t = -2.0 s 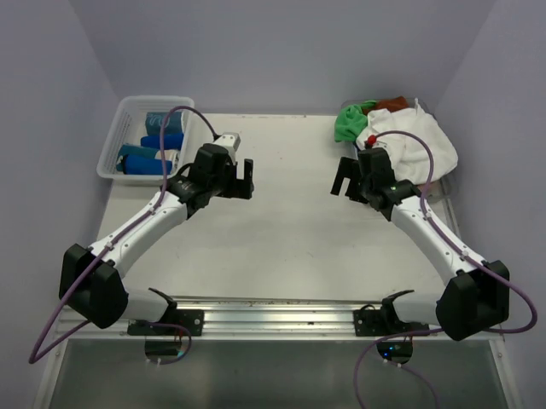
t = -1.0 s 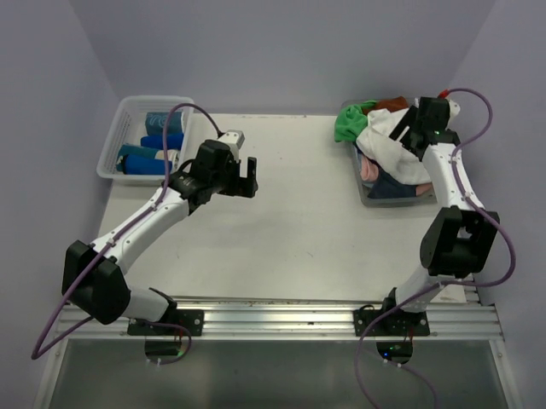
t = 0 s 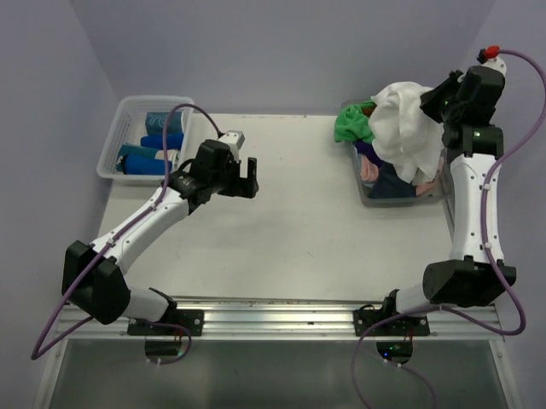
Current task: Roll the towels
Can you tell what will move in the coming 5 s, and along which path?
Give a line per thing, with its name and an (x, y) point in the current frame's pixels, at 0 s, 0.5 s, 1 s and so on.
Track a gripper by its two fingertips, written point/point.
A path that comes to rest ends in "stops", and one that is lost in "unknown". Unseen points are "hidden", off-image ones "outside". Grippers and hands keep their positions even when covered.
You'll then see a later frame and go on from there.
white towel: (406, 130) (355, 145) (274, 191) (269, 222) (269, 222) (269, 222) (269, 222) (269, 222) (268, 208) (265, 148) (259, 180)
robot's left gripper: (229, 183)/(257, 188) (212, 184)/(241, 182) (175, 175)/(202, 163) (214, 196)/(238, 191) (220, 209)/(243, 204) (222, 211)/(245, 207) (218, 213)/(240, 209) (203, 244)/(227, 237) (219, 221)/(219, 221) (174, 81)/(174, 81) (161, 171)/(161, 171)
robot's right gripper: (426, 96)/(426, 97) (364, 74)/(364, 74) (281, 171)/(282, 171) (347, 190)/(367, 195) (348, 207)/(366, 213) (361, 193)/(379, 201) (340, 196)/(364, 204) (304, 244)/(328, 243) (316, 230)/(317, 230) (331, 92)/(332, 92) (300, 210)/(315, 207)

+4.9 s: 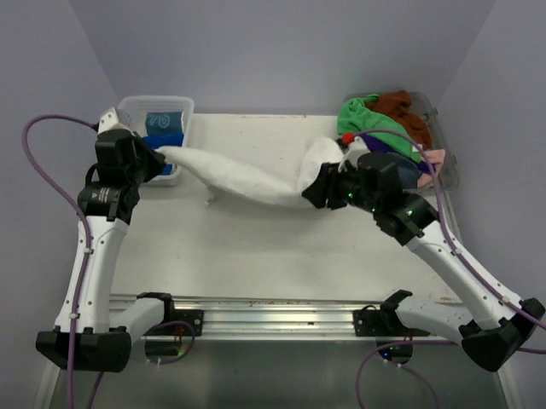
white towel: (260, 177) (250, 198) (247, 202) (246, 201) (240, 173) (248, 168) (252, 137) (256, 107) (278, 174) (282, 202) (275, 206)
robot's left gripper: (161, 156)/(161, 156) (150, 184)/(150, 184) (149, 183)/(149, 183) (149, 183)/(149, 183) (120, 142)/(120, 142) (110, 121)/(110, 121) (128, 93)/(128, 93) (111, 81)/(111, 81) (149, 185)/(149, 185) (147, 226)/(147, 226) (132, 223)/(132, 223)
robot's right gripper: (304, 191)/(316, 189) (334, 204)/(351, 208) (323, 199)/(335, 204) (325, 199)/(325, 199) (339, 130)/(339, 130) (390, 108)/(390, 108) (393, 70)/(393, 70) (416, 78)/(417, 78) (394, 214)/(394, 214) (376, 244)/(391, 255) (373, 250)/(387, 263)

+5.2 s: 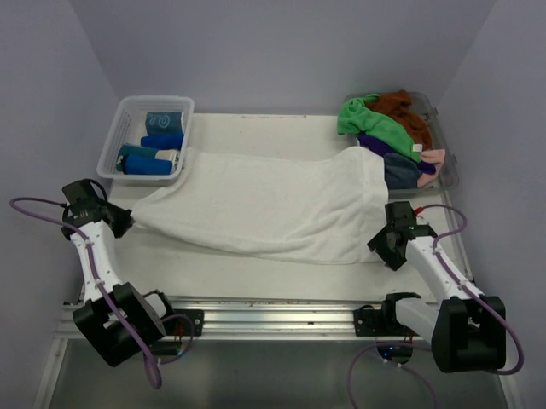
white towel: (273, 206) (273, 206) (279, 212) (284, 217) (290, 223) (286, 214) (283, 225) (274, 237) (269, 228) (269, 216) (268, 214)
robot's left gripper: (131, 222)/(131, 222) (132, 222)/(132, 222) (126, 188)/(126, 188) (98, 125)/(98, 125) (70, 116)/(70, 116) (57, 133)/(57, 133) (47, 138)/(47, 138) (116, 170)/(116, 170) (136, 172)/(136, 172) (136, 154)/(136, 154) (135, 168)/(135, 168)
robot's right gripper: (372, 250)/(385, 263) (376, 253)/(376, 253) (419, 184)/(419, 184) (470, 161)/(470, 162) outside (540, 210)/(540, 210) outside (432, 189)/(432, 189) (388, 163)/(389, 163) (403, 153)/(403, 153) (404, 171)/(404, 171)

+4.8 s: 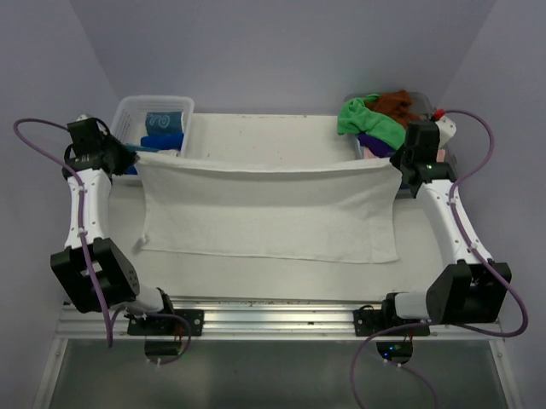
white towel: (269, 209) (268, 225) (269, 229) (270, 232) (271, 233) (271, 234) (270, 236) (268, 237) (268, 238) (258, 233) (251, 233)
robot's left gripper: (136, 158)/(136, 158) (142, 206)/(143, 206) (144, 221)/(144, 221) (137, 231)/(137, 231) (144, 245)/(144, 245) (139, 237)/(139, 237) (139, 238)/(139, 238) (132, 248)/(143, 227) (168, 221)/(175, 215) (163, 244)/(168, 237) (146, 243)/(152, 235)
robot's right gripper: (403, 158)/(403, 158) (391, 214)/(391, 214) (395, 226)/(395, 226) (401, 234)/(401, 234) (397, 250)/(397, 250) (402, 243)/(402, 243) (395, 261)/(395, 262) (387, 252)/(402, 270) (370, 239)/(381, 247) (362, 228)/(373, 235) (350, 229)/(364, 236)

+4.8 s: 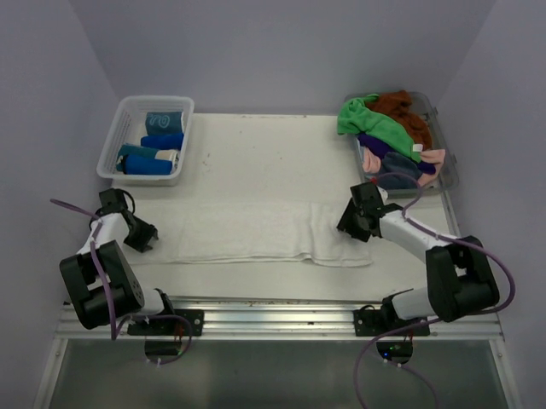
white towel: (251, 233) (251, 233) (254, 234) (282, 223) (288, 218) (277, 220) (267, 221) (258, 222) stops
robot's left gripper: (150, 246)/(155, 238) (146, 243)/(152, 235) (149, 241)/(155, 234) (188, 241)/(194, 235) (217, 233)/(224, 228) (182, 212)/(184, 210) (187, 232)/(187, 232) (192, 228)/(192, 228) (192, 228)/(192, 228) (189, 229)/(189, 229) (185, 214)/(185, 214)
robot's right gripper: (340, 228)/(352, 235) (360, 234)/(376, 242) (374, 232)/(374, 232) (403, 207)/(404, 207) (364, 185)/(365, 185) (301, 186)/(301, 186) (253, 189)/(253, 189) (220, 204)/(220, 204) (211, 212)/(211, 212) (193, 221)/(208, 218) (274, 195)/(275, 195)

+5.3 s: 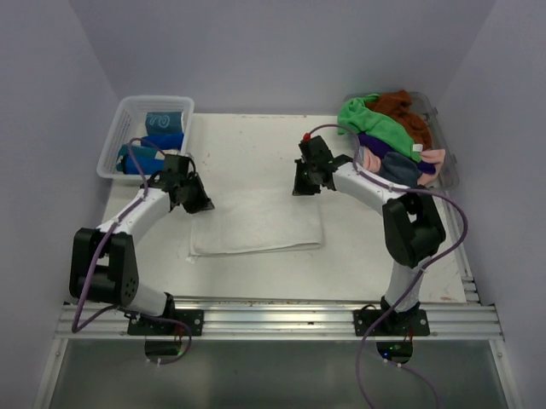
white towel: (257, 222) (258, 222) (273, 218) (273, 220) (273, 220) (274, 220) (275, 218) (270, 203) stops
robot's left gripper: (212, 207)/(213, 207) (228, 225)/(228, 225) (247, 197)/(247, 197) (251, 173)/(251, 173) (261, 253)/(261, 253) (258, 251)/(258, 251) (249, 218)/(249, 218) (251, 194)/(251, 194) (241, 214)/(241, 214) (241, 238)/(241, 238) (224, 242)/(239, 240)
robot's right gripper: (294, 193)/(294, 193) (304, 201)/(305, 201) (313, 238)/(313, 238) (300, 235)/(301, 235) (296, 243)/(297, 242) (297, 248)/(298, 248) (295, 207)/(296, 207) (296, 202)/(297, 203) (282, 219)/(284, 219) (288, 244)/(289, 244) (286, 252)/(296, 249)

